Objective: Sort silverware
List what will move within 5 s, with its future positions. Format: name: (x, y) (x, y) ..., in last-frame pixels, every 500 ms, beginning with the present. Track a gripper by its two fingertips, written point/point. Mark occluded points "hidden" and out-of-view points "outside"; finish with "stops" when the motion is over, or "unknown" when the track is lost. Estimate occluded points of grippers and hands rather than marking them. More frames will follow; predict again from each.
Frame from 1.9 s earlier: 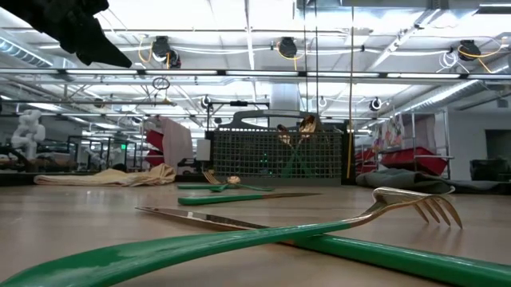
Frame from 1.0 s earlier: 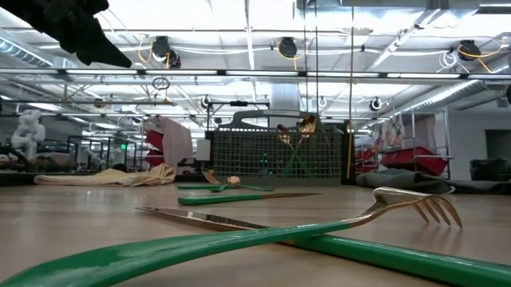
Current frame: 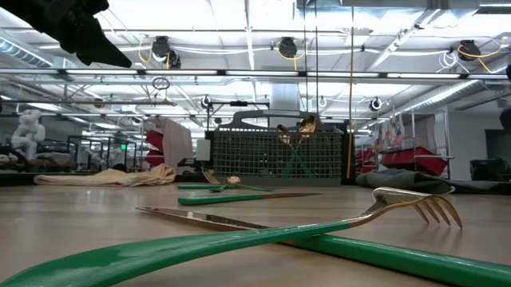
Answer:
green-handled gold fork: hidden hidden hidden (501, 174) (392, 111) (334, 64) (331, 81) (323, 112) (324, 132) (326, 146) (327, 150)
robot's right gripper: outside outside outside outside (374, 107)/(374, 107) (334, 71)/(334, 71) (331, 89)/(331, 89) (319, 107)/(319, 107) (319, 122)/(319, 122) (317, 123)/(321, 124) (312, 95)/(320, 96)

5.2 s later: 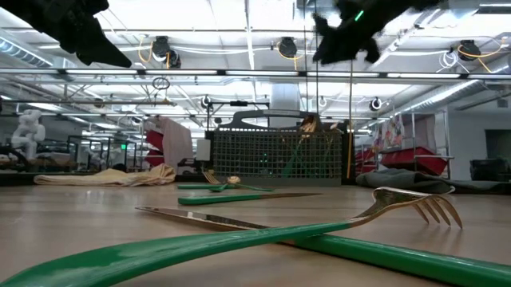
green-handled gold knife: (248, 198) (248, 198) (248, 198) (248, 198) (248, 198) (248, 198) (248, 198) (248, 198) (259, 198) (248, 197) (238, 196)
robot's right gripper: (313, 58)/(320, 61) (371, 64)/(376, 72) (267, 84)/(265, 91) (230, 120)/(220, 119) (239, 166)/(224, 162) (241, 188)/(227, 183) (240, 200)/(225, 196) (252, 235)/(244, 232) (246, 223)/(246, 223) (214, 171)/(214, 171) (238, 175)/(233, 174)

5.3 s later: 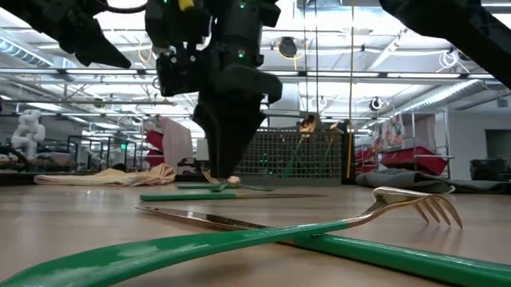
green-handled gold knife: (232, 196) (227, 192) (222, 189) (217, 185) (224, 81) (229, 22) (237, 38) (254, 67) (257, 107) (251, 121) (246, 136)
robot's right gripper: (224, 181)/(217, 179) (244, 230)/(240, 226) (231, 212)/(231, 212) (211, 185)/(211, 185) (210, 96)/(210, 96) outside (225, 44)/(225, 44) (258, 55)/(258, 55) (257, 102)/(257, 102) (255, 110)/(258, 111) (252, 65)/(256, 69)

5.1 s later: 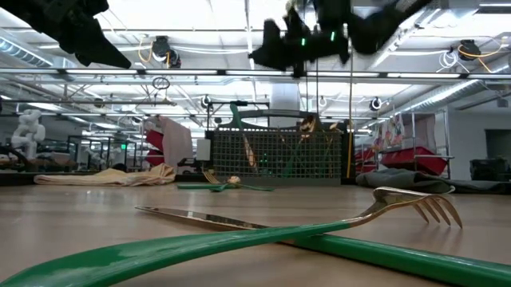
green-handled gold fork: (237, 184) (237, 184) (237, 184) (237, 184) (237, 184) (238, 184) (241, 184) (243, 179) (245, 151) (270, 131) (300, 112)
robot's right gripper: (247, 53)/(251, 57) (242, 105)/(246, 106) (232, 149)/(236, 150) (234, 164)/(238, 165) (235, 170)/(239, 171) (233, 182)/(238, 182) (237, 191)/(241, 192) (240, 189)/(240, 189) (236, 155)/(236, 155) (246, 78)/(246, 78) (312, 82)/(312, 82)

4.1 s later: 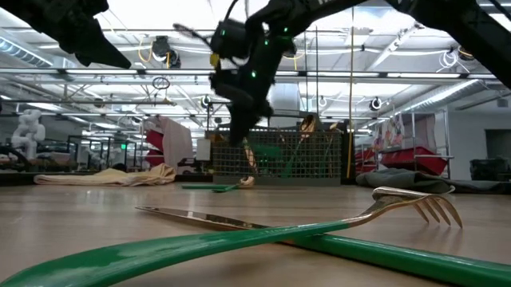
green-handled gold fork: (246, 146) (276, 127) (306, 108) (320, 128) (321, 145) (321, 150) stops
robot's left gripper: (130, 68)/(130, 68) (130, 69)/(130, 68) (130, 69)/(130, 68) (130, 69)/(130, 68) (130, 76)/(129, 75) (78, 130)/(76, 129) outside outside outside outside outside
robot's right gripper: (231, 141)/(231, 141) (266, 76)/(266, 76) (313, 90)/(313, 90) (318, 121)/(318, 121) (305, 97)/(315, 98) (295, 20)/(301, 27) (296, 17)/(300, 24) (291, 34)/(294, 43) (287, 44)/(291, 52) (288, 36)/(292, 48) (289, 12)/(290, 28)

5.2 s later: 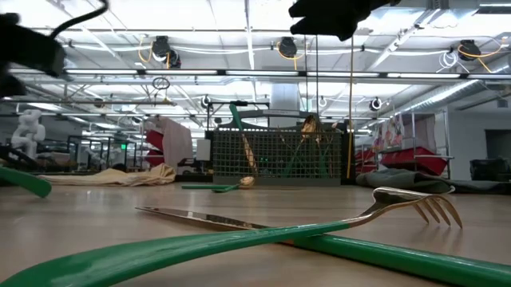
green-handled gold fork: (10, 175) (121, 185) (125, 185) (129, 186) (147, 180) (170, 166) (198, 182) stops
robot's left gripper: outside (116, 122)/(116, 122) (139, 152)/(129, 155) (127, 186)/(115, 189) (120, 201)/(119, 201) (158, 151)/(158, 151) (213, 99)/(213, 99) (203, 136)/(199, 140) (195, 165)/(188, 167) (194, 184)/(186, 186) (187, 195)/(187, 195)
robot's right gripper: (289, 12)/(291, 29) (290, 18)/(292, 33) (301, 41)/(302, 54) (305, 49)/(306, 61) (315, 42)/(314, 58) (318, 35)/(316, 54) (339, 65)/(339, 81) (354, 94)/(351, 105) (353, 98)/(348, 108) (351, 95)/(346, 106) (345, 88)/(342, 103)

